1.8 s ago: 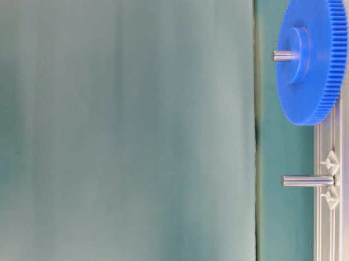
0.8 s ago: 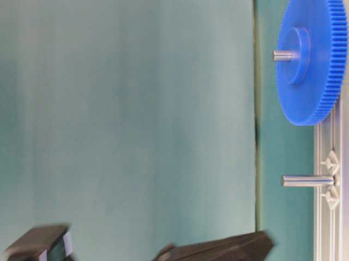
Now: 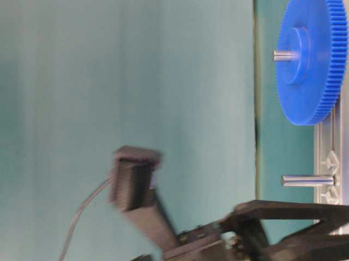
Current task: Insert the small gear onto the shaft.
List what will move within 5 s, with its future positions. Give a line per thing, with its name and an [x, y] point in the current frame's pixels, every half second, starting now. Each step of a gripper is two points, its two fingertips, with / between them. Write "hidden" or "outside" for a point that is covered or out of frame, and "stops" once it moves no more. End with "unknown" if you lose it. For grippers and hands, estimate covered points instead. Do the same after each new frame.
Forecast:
small blue gear: hidden hidden hidden hidden hidden hidden hidden [298, 183] [269, 182] [280, 173] [284, 174]
black robot gripper: [348, 215]/[348, 244] [348, 208]/[348, 231] [348, 208]/[348, 231] [348, 200]/[348, 223] [348, 196]/[348, 218] [348, 198]/[348, 220] [339, 196]/[344, 219] [269, 175]/[294, 185] [247, 176]/[266, 183] [258, 165]/[277, 169] [264, 161]/[282, 166]

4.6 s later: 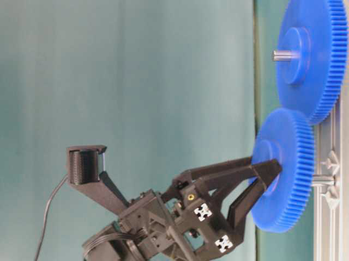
small blue gear: [282, 170] [284, 174] [283, 177] [283, 179] [283, 181] [282, 182] [284, 180] [307, 181] [321, 182] stops
black robot gripper: [261, 162]/[280, 165] [264, 162]/[282, 167] [263, 165]/[282, 173] [263, 168]/[282, 177] [262, 170]/[282, 179] [258, 175]/[278, 185] [249, 186]/[271, 198] [256, 190]/[280, 205] [259, 190]/[283, 206] [237, 196]/[256, 210] [205, 231]/[218, 249]

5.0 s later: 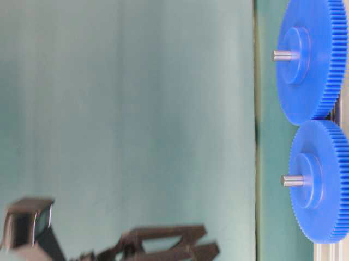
black robot gripper: [205, 231]/[218, 248] [185, 257]/[196, 260] outside outside outside outside outside outside outside outside outside

